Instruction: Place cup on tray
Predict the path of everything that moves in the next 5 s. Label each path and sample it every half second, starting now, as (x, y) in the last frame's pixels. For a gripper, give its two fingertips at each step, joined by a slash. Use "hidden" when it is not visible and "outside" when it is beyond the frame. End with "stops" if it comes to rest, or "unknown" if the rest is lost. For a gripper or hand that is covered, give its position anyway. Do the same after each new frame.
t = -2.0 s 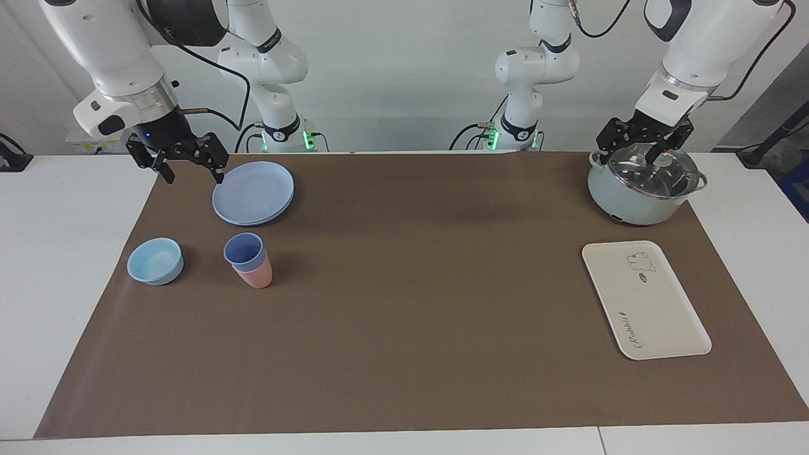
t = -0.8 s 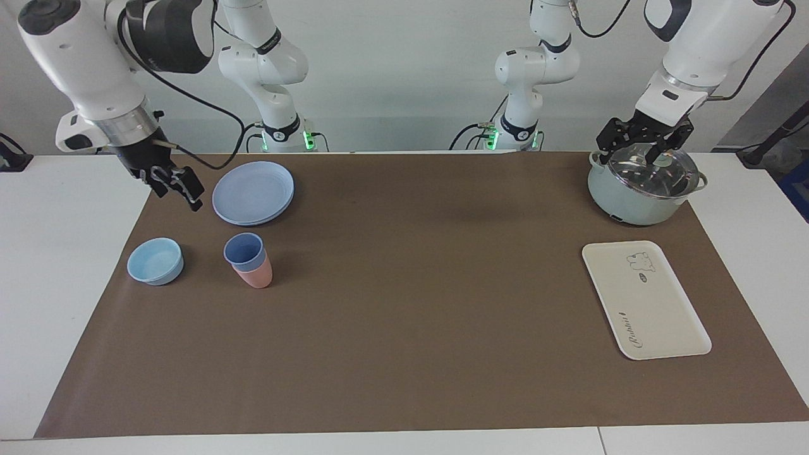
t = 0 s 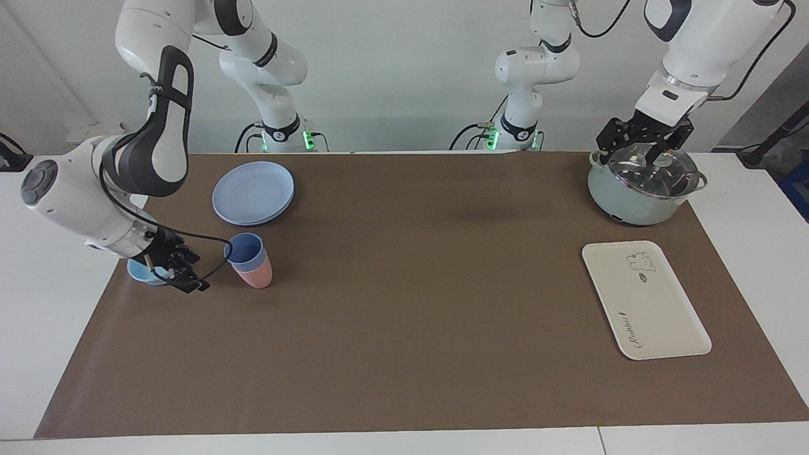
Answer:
blue cup: (248, 255) (248, 255) (249, 255) (265, 253) (297, 247) (341, 222) (393, 199) (417, 196) (426, 196) stops
pink cup: (253, 267) (253, 267) (254, 267) (268, 265) (293, 257) (334, 233) (383, 212) (406, 208) (415, 207) stops
robot's left gripper: (606, 160)/(648, 160) (606, 160)/(648, 160) (606, 160)/(648, 160) (606, 160)/(648, 160) (606, 160)/(648, 160) (606, 160)/(648, 160) (606, 160)/(648, 160) (600, 164)/(641, 162) (500, 187)/(528, 184) (444, 184)/(469, 184) (435, 200)/(442, 200)
robot's right gripper: (197, 262)/(206, 287) (217, 274)/(223, 301) (247, 269)/(253, 296) (267, 263)/(271, 290) (294, 257)/(297, 280) (330, 232)/(335, 256) (376, 214)/(385, 237) (401, 211)/(409, 234) stops

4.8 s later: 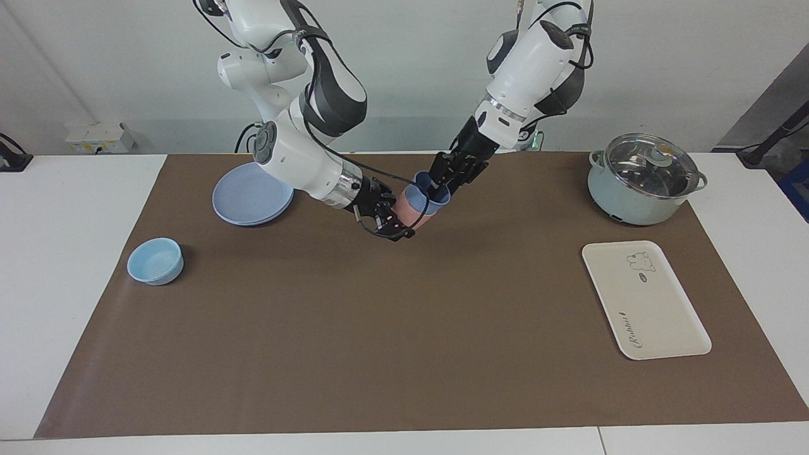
blue cup: (426, 196) (425, 195) (494, 195) (578, 218) (644, 259) (647, 273) stops
pink cup: (415, 207) (411, 210) (376, 222) (330, 235) (284, 250) (267, 260) (269, 263) (266, 269) stops
robot's left gripper: (431, 194)/(448, 193) (438, 195)/(440, 195) (510, 173)/(511, 173) (598, 212)/(599, 211) (670, 263)/(672, 263) (666, 272)/(668, 272) (663, 261)/(686, 261) (625, 215)/(666, 219) (586, 192)/(628, 196) (596, 173)/(640, 177) (593, 166)/(636, 169)
robot's right gripper: (405, 211)/(412, 234) (403, 212)/(409, 236) (383, 221)/(385, 246) (326, 235)/(322, 262) (294, 253)/(289, 277) (280, 259)/(275, 282) (282, 263)/(277, 284) (278, 263)/(271, 289) (256, 271)/(248, 296) (215, 267)/(218, 287) (211, 240)/(235, 252)

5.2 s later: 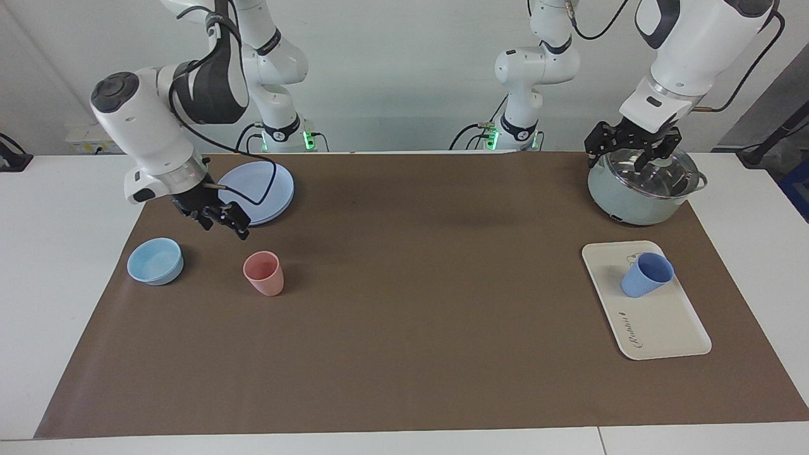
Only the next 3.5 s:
robot's right gripper: (211, 229)/(244, 238) (203, 199)/(244, 206) (215, 185)/(257, 189) (198, 185)/(244, 187) (191, 174)/(240, 175) (190, 171)/(238, 172) (196, 167)/(242, 168) (192, 164)/(238, 167)

